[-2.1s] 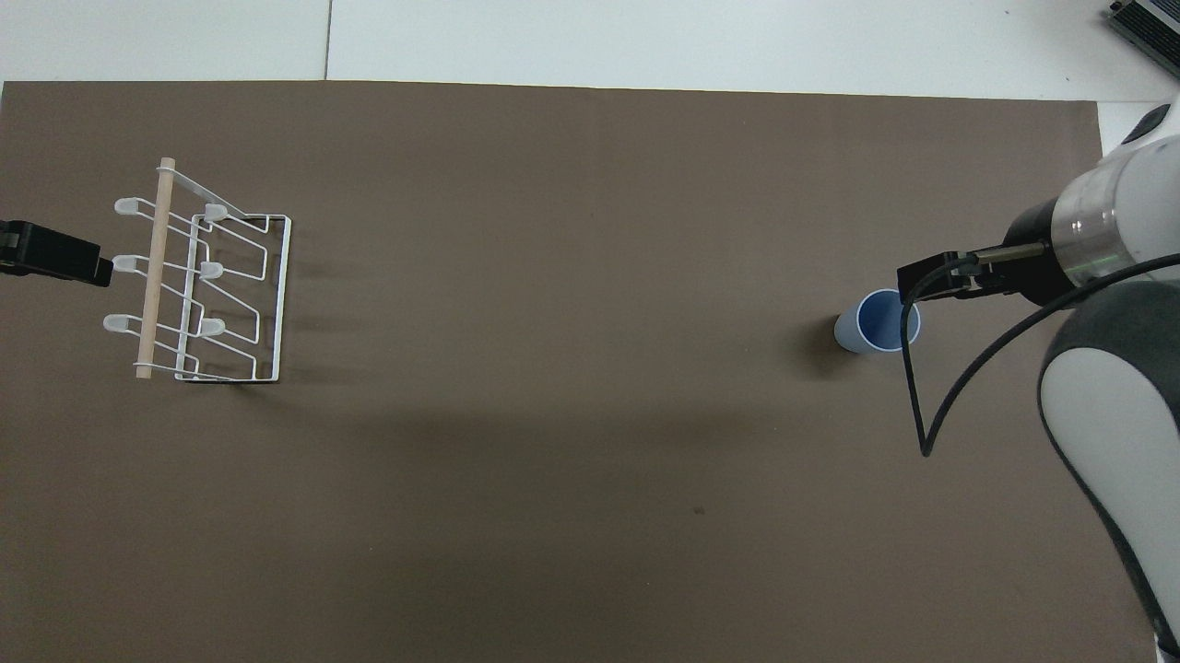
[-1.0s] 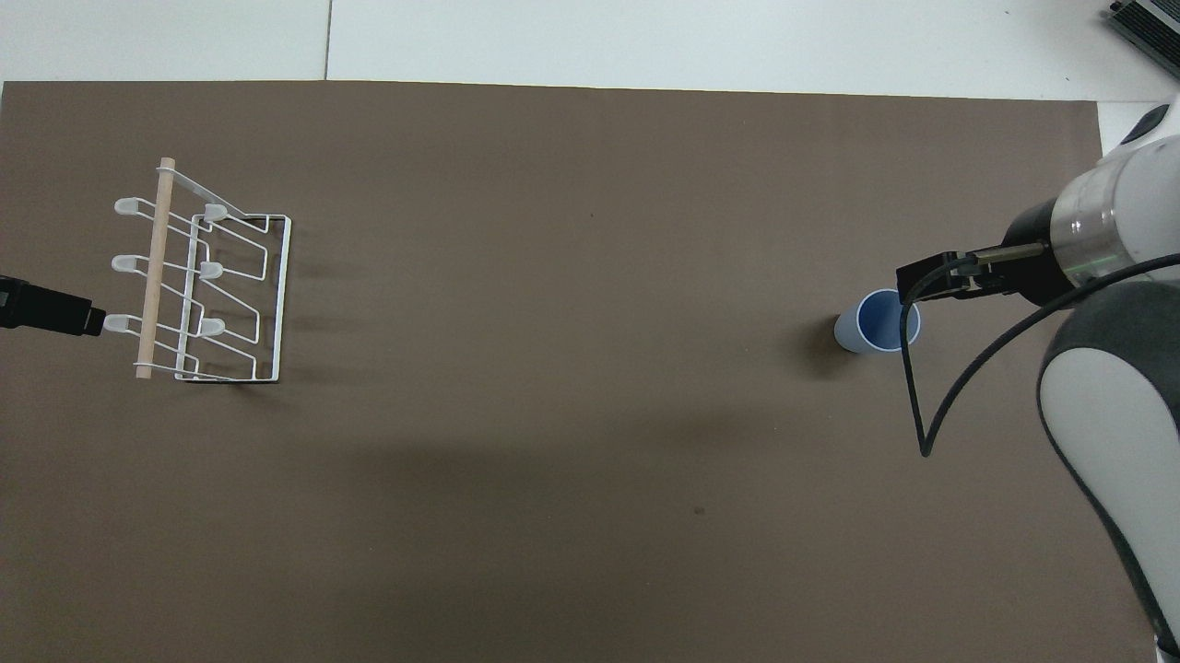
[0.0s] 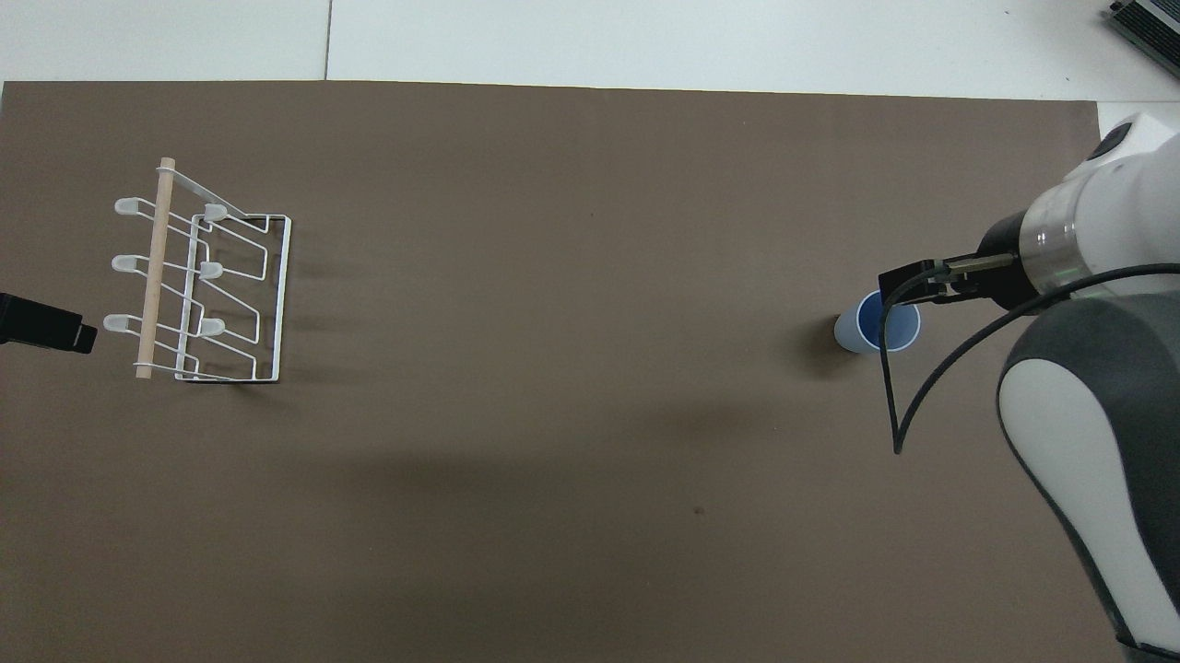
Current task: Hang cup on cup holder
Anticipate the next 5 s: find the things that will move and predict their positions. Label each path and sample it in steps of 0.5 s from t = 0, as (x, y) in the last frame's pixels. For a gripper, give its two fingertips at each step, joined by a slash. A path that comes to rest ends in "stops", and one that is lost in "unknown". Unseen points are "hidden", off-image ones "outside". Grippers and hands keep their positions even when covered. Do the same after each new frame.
blue cup: (878, 322) (878, 322) (878, 322) (878, 322) (878, 322) (878, 322) (878, 322) (875, 320) (879, 316) (913, 273) (885, 268)
robot's right gripper: (979, 288)/(889, 297) (941, 297)/(859, 305) (909, 313)/(834, 320) (882, 321)/(813, 327) (878, 320)/(813, 325) (869, 321)/(819, 325) (869, 321)/(821, 324) (852, 321)/(848, 321) (853, 321)/(849, 321) (899, 270)/(895, 270) (870, 265)/(865, 265)

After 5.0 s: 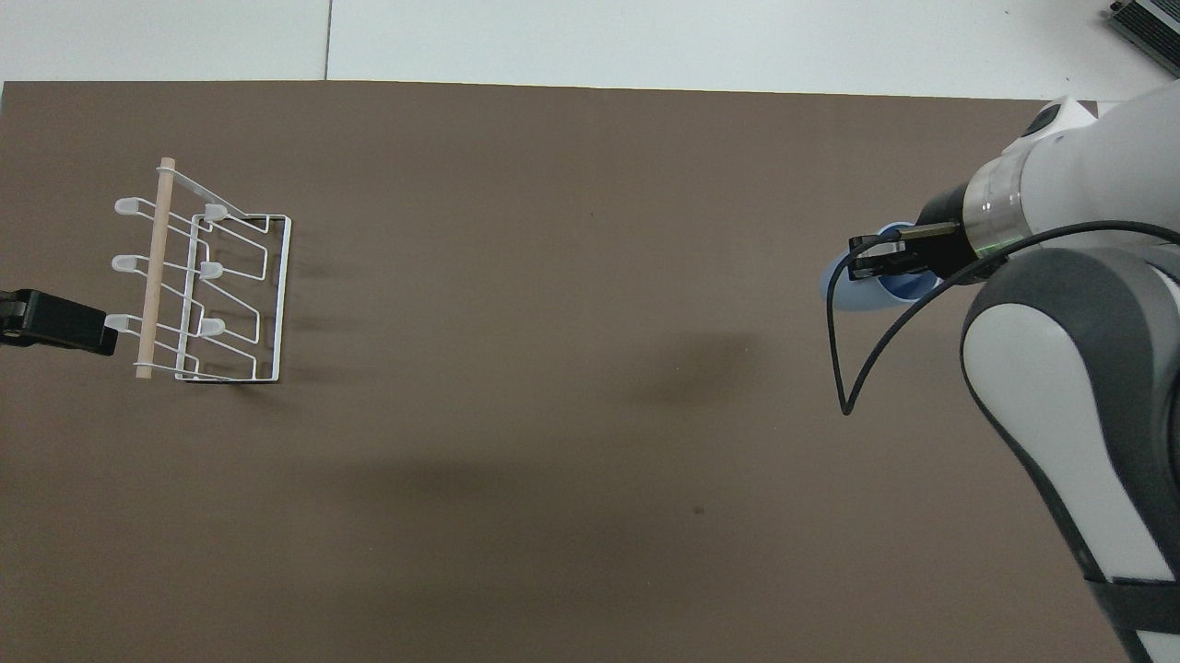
blue cup: (881, 269) (688, 336) (527, 355) (440, 345) (413, 338) (411, 335) (411, 335) (411, 333) (387, 323) (326, 313) (239, 292)
robot's left gripper: (101, 339)/outside (116, 329)/(17, 306) (169, 347)/(111, 271) (233, 371)/(214, 270) (283, 385)/(282, 278) (333, 373)/(334, 262) (406, 378)/(401, 270) (407, 371)/(403, 285) (386, 364)/(381, 279) (313, 345)/(309, 262) (172, 339)/(166, 258)
robot's right gripper: (859, 269)/(855, 269) (679, 328)/(675, 329) (511, 337)/(506, 335) (458, 296)/(455, 291) (429, 292)/(427, 286) (429, 292)/(427, 286) (430, 292)/(427, 286) (429, 291)/(427, 285) (440, 313)/(422, 259) (479, 324)/(435, 279) (634, 307)/(580, 314)

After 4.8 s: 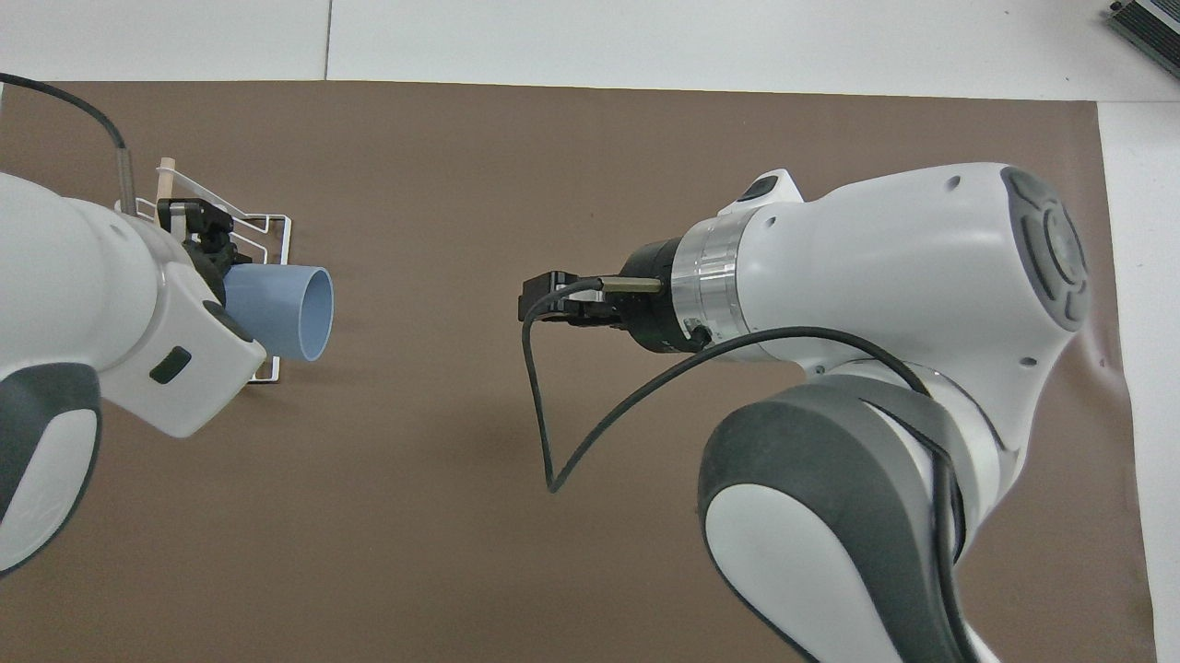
blue cup: (269, 309) (191, 264) (130, 219) (141, 207) (173, 214) hidden hidden hidden hidden hidden hidden
robot's left gripper: (235, 346)/(230, 263) (126, 305)/(122, 226) (97, 259)/(90, 181) (134, 242)/(134, 171) (145, 248)/(143, 180) (139, 243)/(137, 176) (136, 236)/(134, 169) (125, 220)/(123, 152) (124, 220)/(121, 153) (128, 228)/(123, 147) (128, 226)/(122, 142)
robot's right gripper: (581, 314)/(527, 309) (722, 303)/(667, 320) (878, 296)/(823, 309) (937, 342)/(884, 350) (934, 380)/(877, 387) (940, 379)/(877, 386) (939, 379)/(877, 386) (930, 372)/(865, 384) (940, 351)/(852, 373) (939, 351)/(851, 373) (927, 352)/(840, 376)

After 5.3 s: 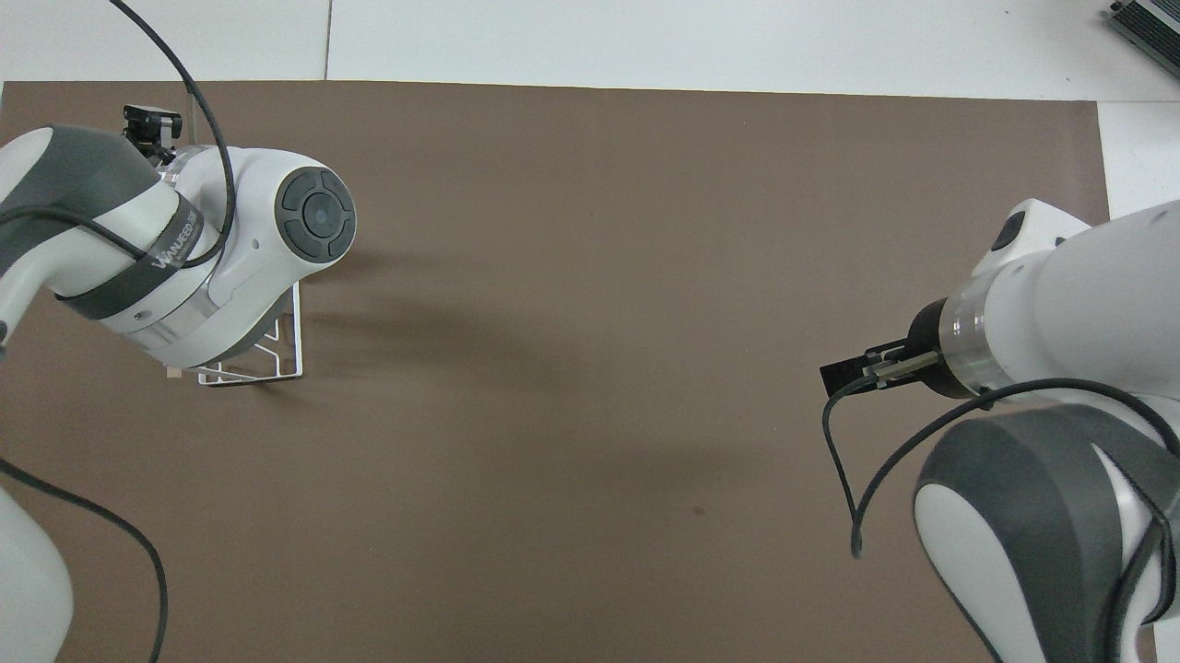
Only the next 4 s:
robot's left gripper: (125, 225)/(113, 139) (147, 277)/(104, 191) (172, 332)/(89, 265) (196, 356)/(95, 344) (162, 335)/(54, 330) (85, 315)/outside (76, 320)/outside (80, 306)/outside (108, 310)/outside

